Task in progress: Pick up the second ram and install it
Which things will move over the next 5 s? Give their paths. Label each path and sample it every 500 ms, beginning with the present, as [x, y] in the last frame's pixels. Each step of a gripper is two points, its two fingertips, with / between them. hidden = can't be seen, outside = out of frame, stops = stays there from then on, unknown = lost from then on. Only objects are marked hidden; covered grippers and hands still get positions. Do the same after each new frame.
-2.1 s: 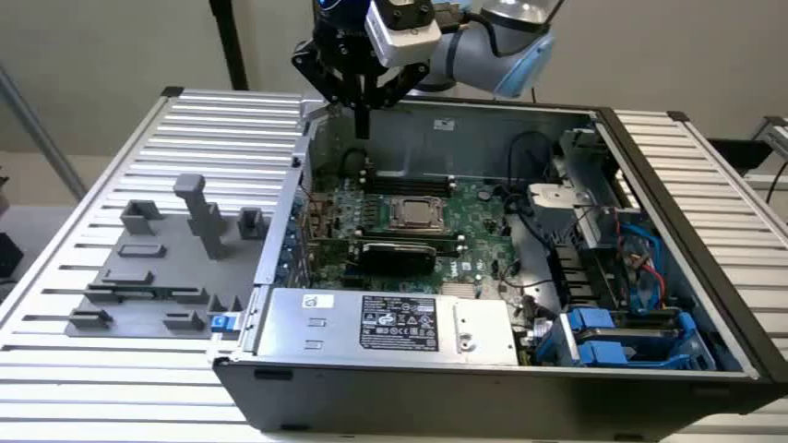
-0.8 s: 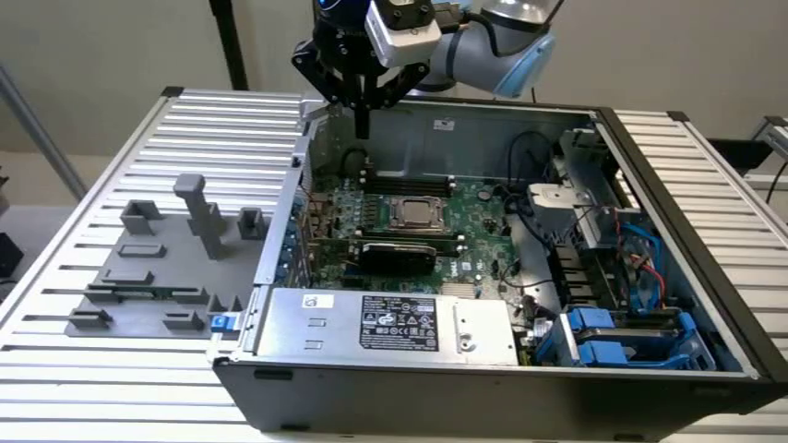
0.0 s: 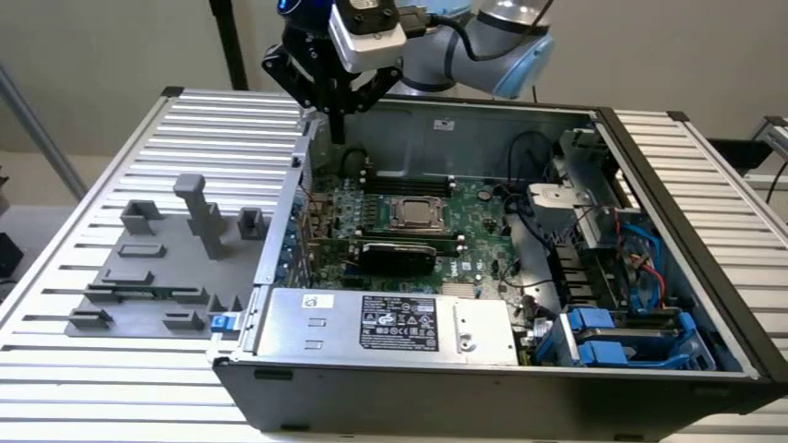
gripper: [336, 140]/[336, 140] [314, 144]/[314, 144] [292, 148]/[291, 148] [261, 153]/[260, 153] [236, 158]/[236, 157] [213, 162]/[212, 162] [190, 167]/[190, 167] [169, 173]/[168, 173] [147, 178]/[147, 178] [126, 183]/[125, 183] [105, 188]/[105, 188]

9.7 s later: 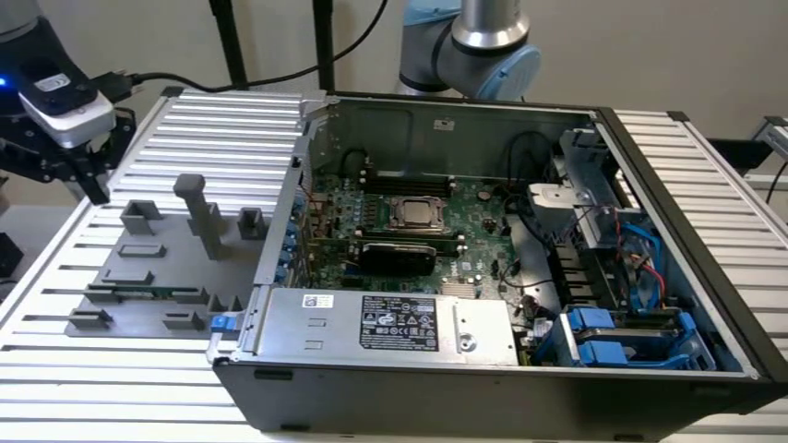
gripper: [103, 200]/[103, 200] [104, 202]/[103, 202] [104, 204]/[104, 204] [105, 206]/[104, 206] [106, 208]/[105, 208] [107, 210]/[106, 211] [107, 213]/[107, 213] [108, 215]/[108, 215] [109, 217]/[109, 217] stops

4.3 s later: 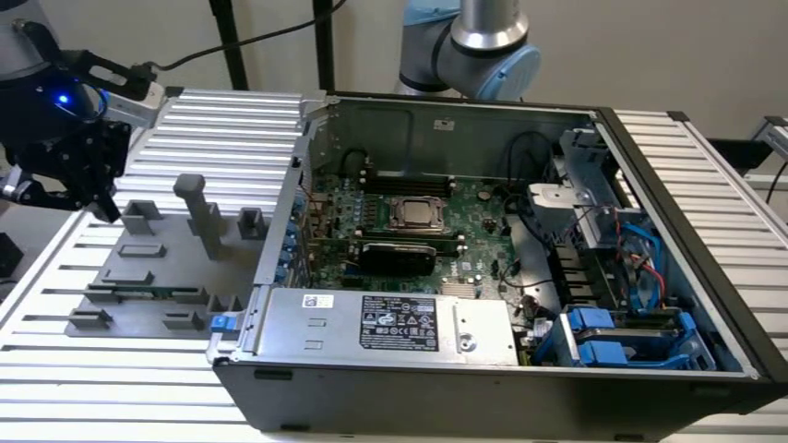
gripper: [110, 218]/[110, 218] [111, 220]/[111, 221] [112, 223]/[112, 223] [114, 225]/[114, 226] [120, 228]/[119, 229] [126, 232]/[126, 232] [130, 238]/[128, 242] [132, 245]/[127, 255] [134, 253]/[129, 263] [137, 258]/[131, 269] [141, 259]/[132, 279]

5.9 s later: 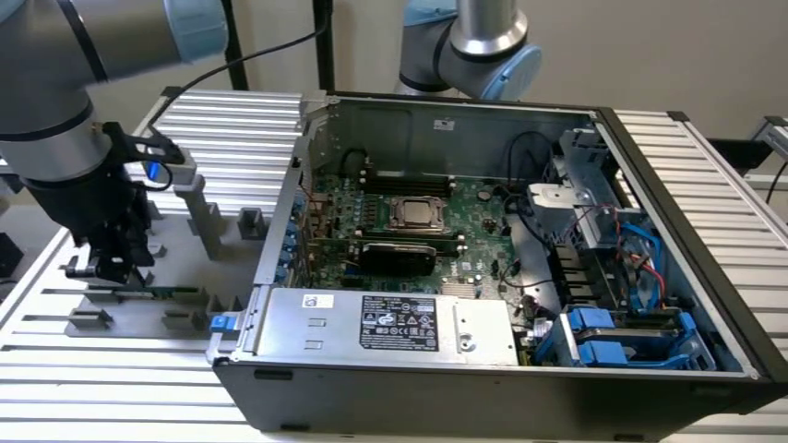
gripper: [146, 267]/[138, 287] [149, 272]/[141, 292] [151, 276]/[143, 296] [153, 280]/[145, 300] [154, 283]/[146, 302] [155, 285]/[147, 303] [154, 287]/[149, 301] [154, 290]/[150, 298] stops

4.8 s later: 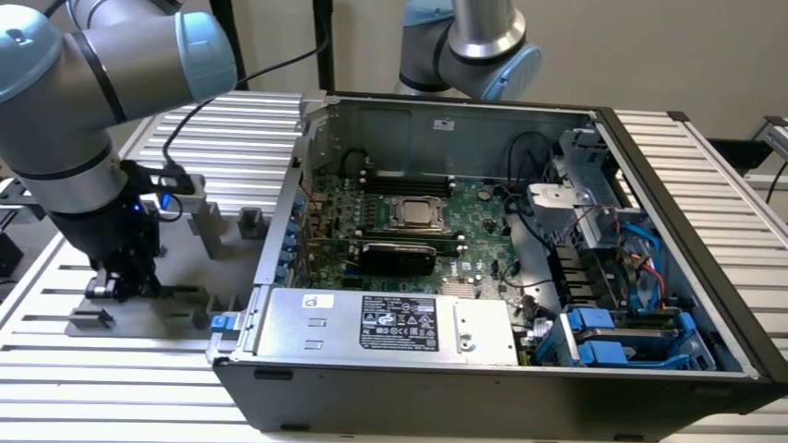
green RAM stick: [144, 292] [143, 289] [141, 285] [137, 278] [132, 268] [127, 257] [123, 245] [120, 232] [124, 218] [132, 203] [143, 189]
gripper: [152, 293]/[151, 295] [152, 291]/[151, 294] [150, 287]/[149, 289] [146, 281]/[145, 283] [140, 271]/[139, 273] [133, 259]/[132, 262] [128, 247]/[127, 249] [127, 233]/[126, 236] [131, 219]/[130, 222] [139, 204]/[138, 206] [153, 189]/[152, 192]

